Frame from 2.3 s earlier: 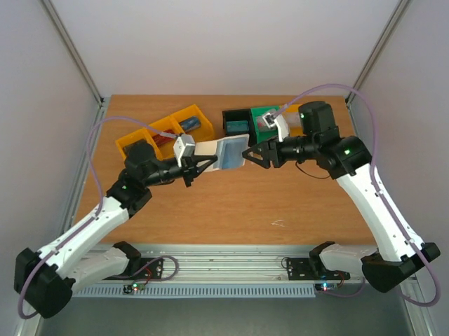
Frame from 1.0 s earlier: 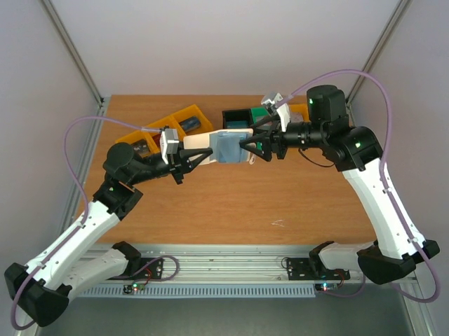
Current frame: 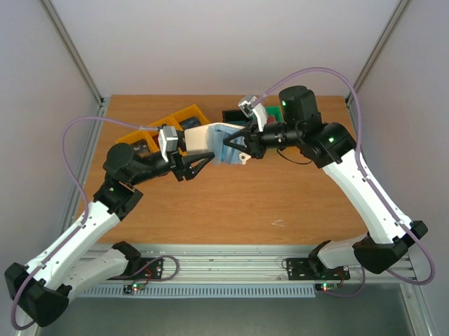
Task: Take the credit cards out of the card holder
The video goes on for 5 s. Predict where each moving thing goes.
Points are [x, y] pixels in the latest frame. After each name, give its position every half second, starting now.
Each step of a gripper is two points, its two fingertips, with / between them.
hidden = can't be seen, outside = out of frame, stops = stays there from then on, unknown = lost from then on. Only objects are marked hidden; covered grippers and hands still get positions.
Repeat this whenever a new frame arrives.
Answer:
cream card holder with clear sleeves: [215, 143] [213, 148] [219, 144] [229, 135] [222, 140] [206, 146] [204, 145] [201, 140] [199, 136] [199, 135] [201, 138]
blue credit card: hidden [220, 153] [227, 146] [238, 137] hidden [213, 149] [211, 149] [208, 144] [206, 140] [207, 139] [208, 143]
robot's left gripper: [206, 134]/[214, 153] [210, 142]/[210, 142] [209, 144]/[209, 144] [174, 122]/[184, 125] [211, 148]/[215, 155] [206, 147]/[210, 152] [208, 150]/[210, 156] [205, 144]/[207, 149] [202, 138]/[204, 144] [202, 138]/[202, 138] [204, 147]/[204, 147]
robot's right gripper: [223, 141]/[224, 139] [219, 149]/[220, 144] [225, 156]/[225, 154] [239, 142]/[240, 140] [229, 146]/[231, 145] [216, 154]/[216, 152] [214, 156]/[215, 154] [210, 149]/[211, 147] [210, 140]/[210, 138] [211, 138]/[211, 137] [217, 141]/[218, 135]

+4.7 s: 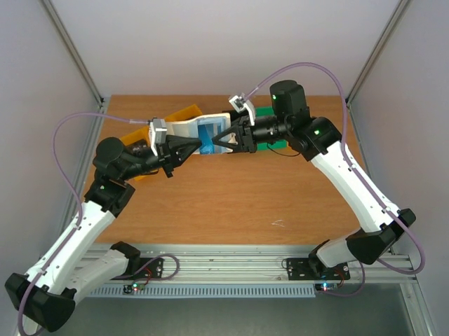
cream card holder with clear sleeves: [199, 134] [203, 141] [204, 143] [205, 141] [207, 136] [212, 131] [231, 142] [230, 204] [231, 205] [237, 198] [242, 189]
blue credit card: [207, 139] [208, 146] [210, 148] [211, 146] [212, 142] [211, 139] [203, 136] [203, 138] [205, 150] [202, 136] [195, 117]
robot's left gripper: [202, 142]/[202, 142] [204, 149]/[204, 149] [204, 150]/[204, 150] [205, 148]/[205, 149] [208, 150]/[208, 150] [205, 148]/[205, 148] [197, 147]/[197, 147] [195, 147]/[195, 147] [192, 156]/[192, 156] [193, 137]/[193, 137] [187, 118]/[187, 118]
robot's right gripper: [213, 140]/[214, 135] [222, 139]/[222, 133] [224, 138]/[224, 137] [224, 136]/[224, 135] [223, 128]/[223, 127] [232, 126]/[232, 124] [244, 137]/[245, 136] [236, 195]/[237, 195] [239, 194]/[240, 194] [243, 190]/[244, 189] [251, 173]/[252, 173]

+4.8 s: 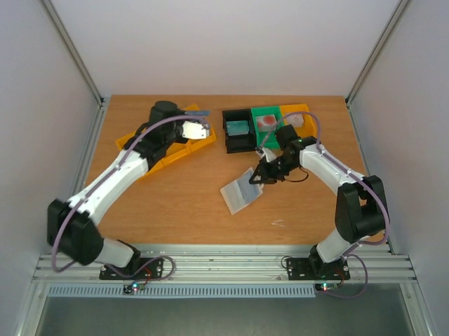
cream card holder with clear sleeves: [241, 191] [245, 186] [248, 183] [249, 182] [250, 181] [250, 177] [249, 175] [250, 173] [249, 171] [248, 170] [250, 166]
blue credit card: [197, 113] [191, 124] [190, 124] [191, 127] [192, 126] [192, 125] hidden hidden hidden hidden [184, 122]
robot's left gripper: [188, 116]/[188, 116] [182, 113]/[182, 113] [184, 115]/[184, 115] [184, 123]/[184, 123] [182, 113]/[186, 122] [179, 107]/[185, 119] [197, 126]/[202, 133] [191, 129]/[196, 134] [186, 123]/[191, 128] [180, 115]/[186, 122] [183, 99]/[192, 109]
robot's right gripper: [250, 180]/[251, 179] [254, 174]/[254, 174] [258, 171]/[258, 171] [258, 171]/[259, 170] [259, 170]/[260, 169] [260, 167]/[260, 167] [260, 164]/[260, 163] [260, 163]/[261, 163] [260, 161]/[261, 161] [259, 160]/[260, 160] [261, 157]/[262, 156]

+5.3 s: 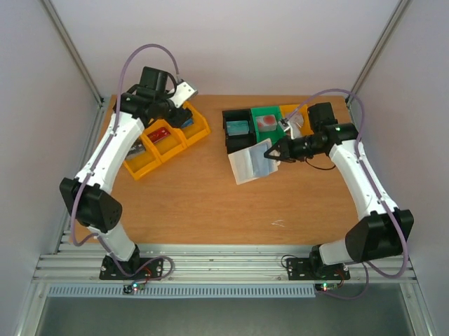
cream card holder with clear sleeves: [253, 162] [258, 170] [262, 176] [264, 178] [265, 179] [266, 179] [266, 177] [267, 174] [263, 167] [251, 158] [239, 158]
yellow three-compartment bin: [161, 139] [161, 139] [161, 138] [161, 138] [159, 137] [159, 136] [161, 141] [164, 146] stops
robot's left gripper: [181, 105]/[191, 116] [188, 116]/[195, 121] [193, 129]/[193, 129] [191, 129]/[191, 129] [185, 120]/[185, 121] [190, 121]/[192, 122] [193, 132]/[195, 134] [203, 143]/[207, 148] [191, 119]/[201, 134] [218, 146]/[224, 173] [233, 157]/[233, 166]
robot's right gripper: [265, 153]/[266, 152] [270, 162]/[271, 161] [272, 166]/[273, 165] [274, 168]/[274, 167] [275, 169]/[276, 168] [276, 169]/[277, 169] [279, 172]/[280, 172] [280, 172]/[280, 171] [277, 156]/[278, 155] [274, 148]/[275, 147] [253, 160]/[253, 159]

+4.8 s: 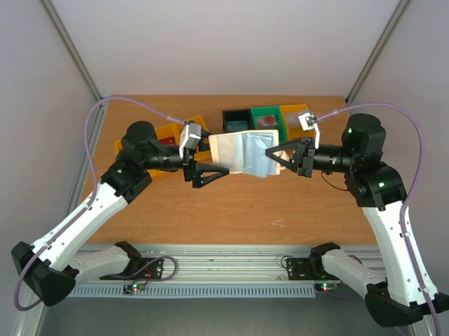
cream card holder with clear sleeves: [245, 153] [231, 164] [222, 167] [221, 168] [221, 169] [220, 169] [219, 169] [222, 163] [214, 160] [211, 157] [209, 154]
robot's left gripper: [228, 143]/[230, 171] [229, 164]/[229, 164] [220, 167]/[220, 167] [219, 163]/[219, 164] [221, 163]/[221, 164] [219, 168]/[219, 168] [220, 169]/[220, 169] [214, 153]/[219, 176] [213, 150]/[222, 173] [213, 164]/[213, 165] [212, 162]/[213, 163]
robot's right gripper: [266, 153]/[266, 151] [250, 163]/[251, 151] [252, 165]/[254, 148] [244, 173]/[247, 158] [239, 183]/[243, 159] [246, 172]/[248, 162] [232, 175]/[234, 163] [227, 168]/[228, 166] [217, 167]/[218, 165] [224, 177]/[228, 161] [231, 175]/[235, 160]

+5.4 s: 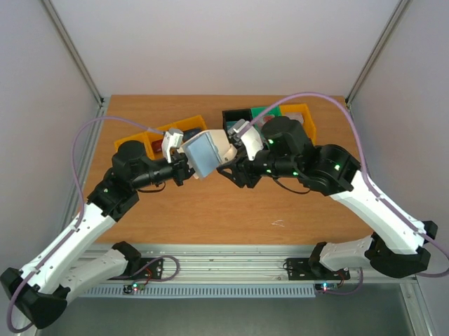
cream card holder with clear sleeves: [208, 152] [206, 151] [206, 151] [206, 150] [206, 150] [206, 151] [211, 151] [214, 155] [218, 161] [220, 164] [222, 166]
robot's left gripper: [208, 157]/[208, 157] [208, 155]/[208, 156] [208, 155]/[208, 155] [209, 156]/[209, 156] [209, 156]/[209, 156] [210, 158]/[210, 158] [209, 159]/[210, 159] [210, 164]/[210, 164] [212, 170]/[212, 171] [212, 173]/[212, 173] [216, 176]/[216, 177]
robot's right gripper: [217, 173]/[225, 154] [195, 174]/[211, 143] [206, 163]/[221, 141] [199, 173]/[214, 145] [205, 164]/[217, 146] [211, 164]/[223, 146] [219, 157]/[229, 144] [228, 159]/[236, 147] [239, 160]/[246, 150] [244, 158]/[251, 147] [243, 159]/[250, 148]

